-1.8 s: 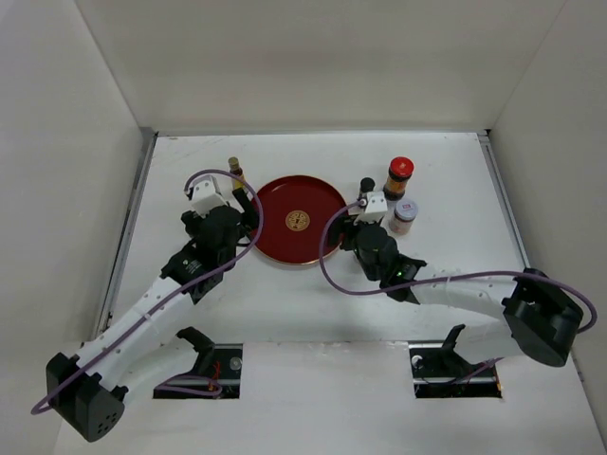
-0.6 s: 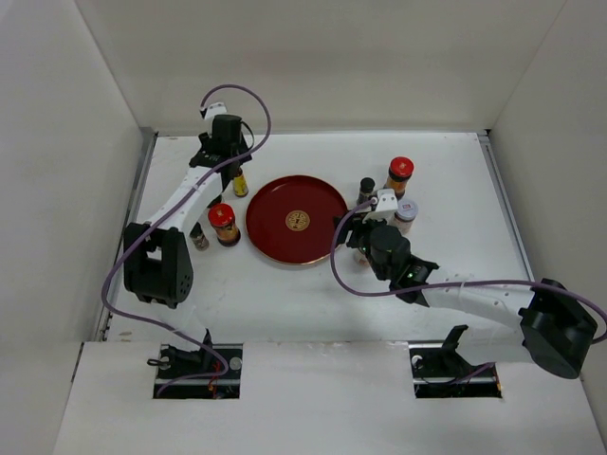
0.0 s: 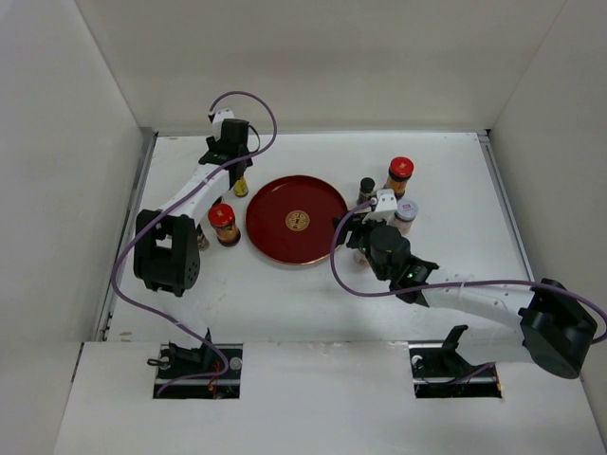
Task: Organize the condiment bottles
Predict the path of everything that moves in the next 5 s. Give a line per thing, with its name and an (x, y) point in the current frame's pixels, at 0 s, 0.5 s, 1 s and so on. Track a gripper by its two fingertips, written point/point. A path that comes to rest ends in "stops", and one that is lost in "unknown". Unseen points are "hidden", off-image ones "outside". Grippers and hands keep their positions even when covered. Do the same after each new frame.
small yellow-label bottle: (237, 177) (236, 170) (255, 165) (274, 172) (276, 180) stops
robot's left gripper: (226, 163)/(240, 159) (227, 162)/(237, 159) (236, 141)/(246, 137) (265, 156)/(276, 154) (268, 164)/(282, 162) (257, 162)/(283, 159) (209, 201)/(239, 191) (205, 221)/(235, 209) (209, 216)/(231, 206) (211, 218)/(235, 208) (240, 195)/(265, 188)

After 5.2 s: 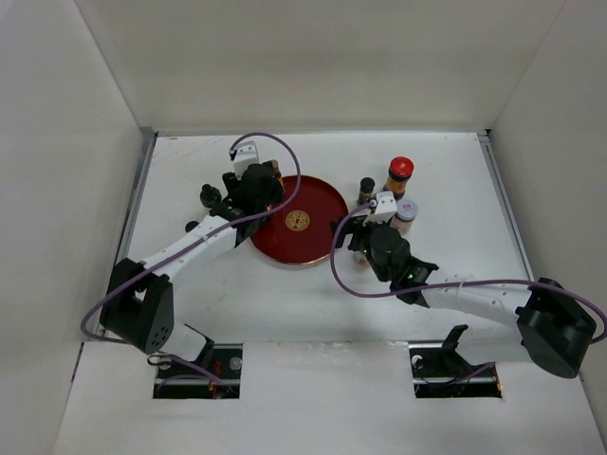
dark sauce bottle with white label: (214, 206) (214, 206) hidden (214, 206) (214, 206) (214, 206) hidden (256, 217) (261, 219) stops
robot's left gripper: (246, 191)/(270, 185) (251, 185)/(274, 179) (232, 176)/(261, 165) (198, 197)/(224, 183) (199, 197)/(221, 184) (201, 199)/(220, 188) (209, 173)/(231, 162) (230, 207)/(253, 201) (249, 210)/(271, 206) (250, 210)/(275, 205) (221, 204)/(249, 194)

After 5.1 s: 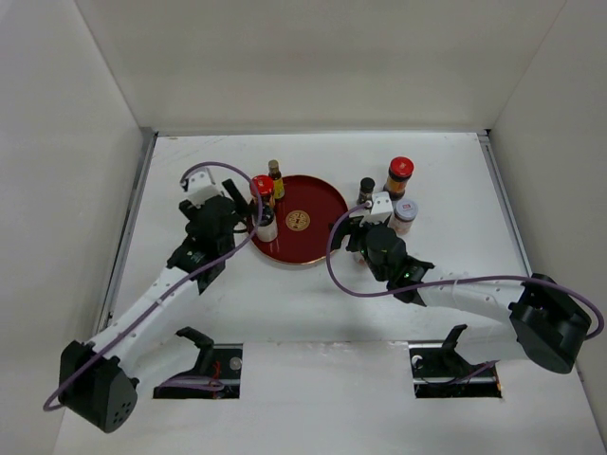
black-capped spice shaker: hidden hidden hidden hidden (227, 237) hidden hidden hidden (274, 240) stops
robot's left gripper: (210, 206)/(237, 194) (176, 232)/(199, 214) (186, 234)/(203, 222) (191, 222)/(204, 212) (223, 241)/(238, 235) (264, 235)/(279, 233) (264, 235)/(279, 234) (262, 236)/(290, 236) (251, 227)/(287, 224) (232, 240)/(244, 236) (233, 244)/(247, 240)
robot's right gripper: (330, 223)/(359, 218) (328, 225)/(357, 219) (325, 226)/(354, 220) (324, 227)/(354, 220) (324, 226)/(354, 219) (325, 225)/(355, 218) (326, 224)/(355, 218) (327, 223)/(356, 218) (353, 212)/(358, 211) (361, 236)/(394, 236) (355, 240)/(387, 239)

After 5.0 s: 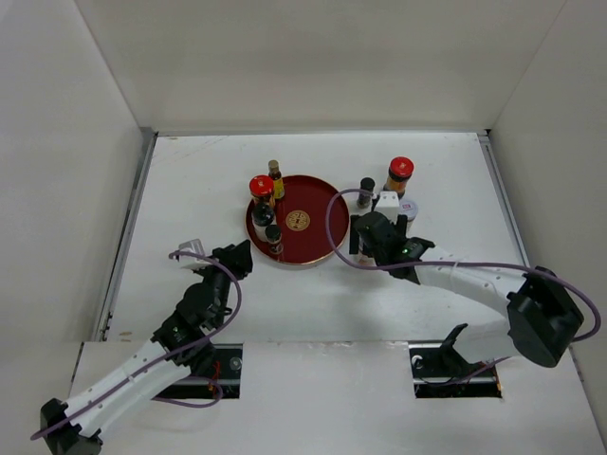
white-lidded jar: (364, 250) (364, 250) (329, 214) (303, 193) (302, 186) (302, 186) (302, 186) (302, 186) (302, 186) hidden hidden
black-capped spice shaker: hidden hidden hidden (376, 218) (376, 218) (376, 218) (376, 218) (376, 218) (369, 214) (333, 203) (301, 208)
robot's right gripper: (356, 238)/(387, 238) (357, 237)/(380, 236) (308, 194)/(331, 191) (295, 176)/(316, 175) (288, 171)/(314, 172) (357, 171)/(370, 173) (365, 203)/(392, 204) (370, 206)/(387, 206) (370, 203)/(386, 203) (301, 178)/(317, 176) (283, 195)/(297, 191)

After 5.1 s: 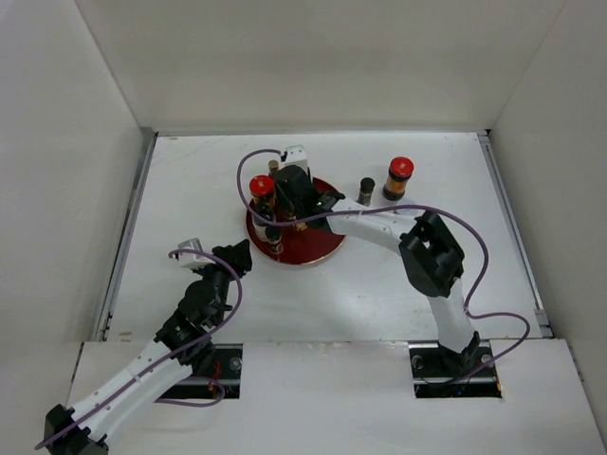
black-capped pepper shaker: (365, 192) (365, 192) hidden hidden hidden hidden hidden (293, 224) stops
robot's right gripper: (283, 195)/(298, 191) (280, 200)/(305, 194) (332, 175)/(358, 175) (350, 181)/(376, 182) (359, 182)/(377, 183) (354, 182)/(369, 183) (296, 206)/(311, 203) (286, 216)/(301, 212) (287, 216)/(314, 211) (382, 158)/(413, 166) (385, 154)/(415, 160)

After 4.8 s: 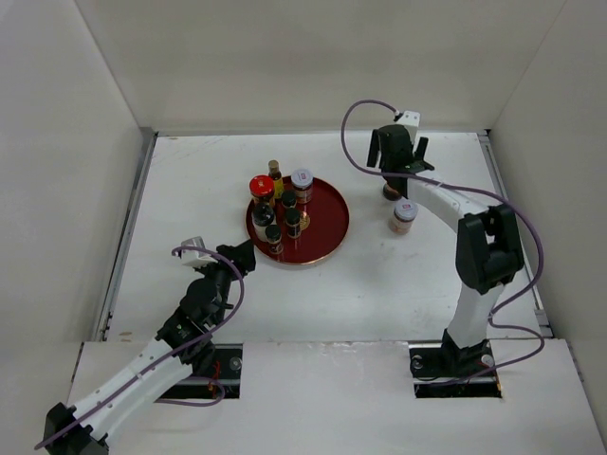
red-lidded sauce jar: (397, 178) (397, 178) (397, 178) (397, 178) (396, 178) (354, 183) (324, 190) stops
white-lidded jar: (403, 216) (403, 216) (403, 216) (403, 216) (403, 216) (403, 216) (403, 216) (403, 216) (403, 216) (399, 216) (360, 215)
robot's right gripper: (381, 156)/(411, 161) (390, 163)/(419, 169) (389, 161)/(418, 167) (390, 164)/(414, 170) (390, 165)/(412, 171) (346, 170)/(370, 171) (313, 180)/(336, 179) (326, 169)/(358, 170) (394, 195)/(425, 203) (394, 207)/(416, 213) (350, 206)/(373, 206)

